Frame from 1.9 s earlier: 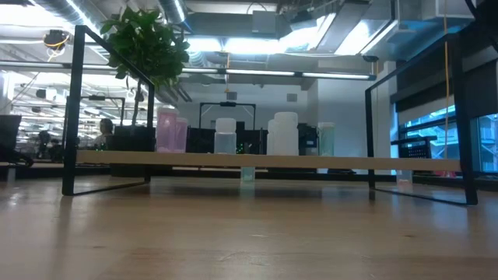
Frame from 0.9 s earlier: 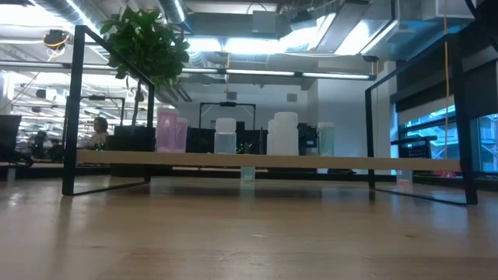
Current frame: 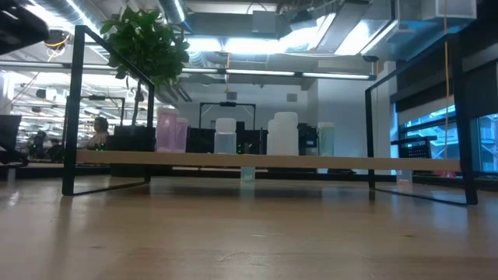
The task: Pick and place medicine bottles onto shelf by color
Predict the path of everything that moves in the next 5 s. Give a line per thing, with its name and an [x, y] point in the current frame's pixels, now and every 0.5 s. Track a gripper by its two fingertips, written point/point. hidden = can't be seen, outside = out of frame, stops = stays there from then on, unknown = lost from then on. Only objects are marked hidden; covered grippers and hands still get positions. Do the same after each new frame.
green pill bottle with white cap: hidden hidden [63, 102] [94, 106] [110, 97] [135, 102] [131, 141] [119, 156] [121, 154] [119, 165] [115, 169]
robot's left gripper: outside outside [84, 100]/[66, 91] [94, 105]/[79, 97] [107, 100]/[93, 93] [157, 60]/[146, 51] [140, 130]/[124, 129] [129, 146]/[111, 146] [130, 146]/[111, 144] [127, 161]/[106, 160] [133, 167]/[92, 168]

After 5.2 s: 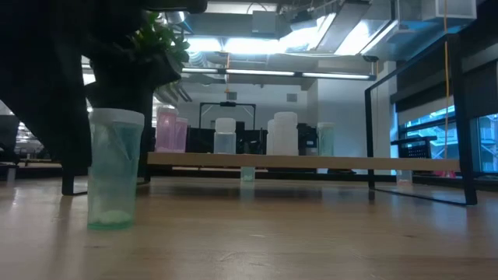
robot's left gripper: [138, 166]/[84, 166] [146, 96]/[107, 78] [94, 25]/outside outside outside outside outside outside outside outside outside
robot's right gripper: outside outside outside outside outside outside outside outside outside [94, 20]/[110, 48] [102, 82]/[116, 97]

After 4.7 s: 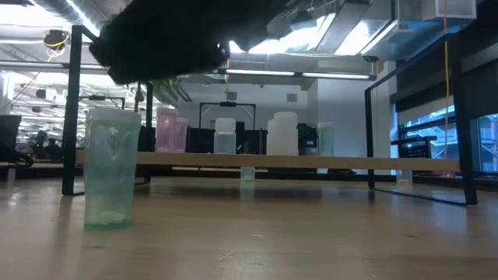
green pill bottle with white cap: [111, 168] [111, 168] [111, 168] [111, 168] [110, 168] [107, 153] [125, 88] [216, 21] [280, 24] [315, 44] [335, 59]
robot's right gripper: [94, 60]/[112, 80] [105, 86]/[118, 99] [84, 122]/[102, 125] [78, 147]/[101, 146] [72, 136]/[92, 137] [67, 125]/[84, 131] outside/[79, 23] outside [270, 4]/[263, 17] [314, 41]/[309, 46] [319, 46]/[321, 52]

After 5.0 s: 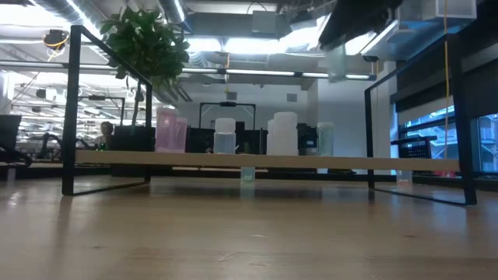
green pill bottle with white cap: [335, 59] [328, 93] [325, 114] [327, 121] [329, 127] [331, 133] [333, 135] [335, 136] [332, 135] stops
robot's right gripper: [319, 46]/[321, 52] [315, 84]/[323, 88] [311, 107]/[320, 109] [314, 121]/[322, 120] [318, 126]/[325, 125] [317, 129]/[324, 127] [316, 130]/[324, 130] [318, 136]/[329, 135] [317, 135]/[328, 133] [315, 131]/[326, 128] [313, 97]/[323, 99]

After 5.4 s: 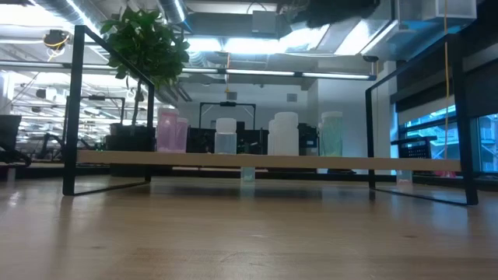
robot's right gripper: [308, 12]/[308, 26] outside outside/[343, 14] [356, 12]/[355, 14] [332, 93]/[332, 93] [329, 130]/[329, 130] [333, 144]/[333, 144] [332, 140]/[332, 140] [336, 144]/[336, 144] [324, 139]/[324, 139] [328, 138]/[328, 138]

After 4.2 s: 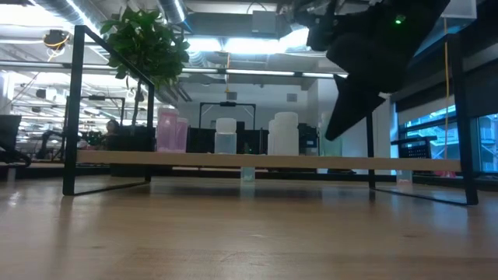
robot's right gripper: [327, 140]/[327, 140] [329, 140]/[329, 140] [329, 138]/[329, 138] [332, 81]/[332, 81] [373, 6]/[373, 6] outside outside outside outside outside outside

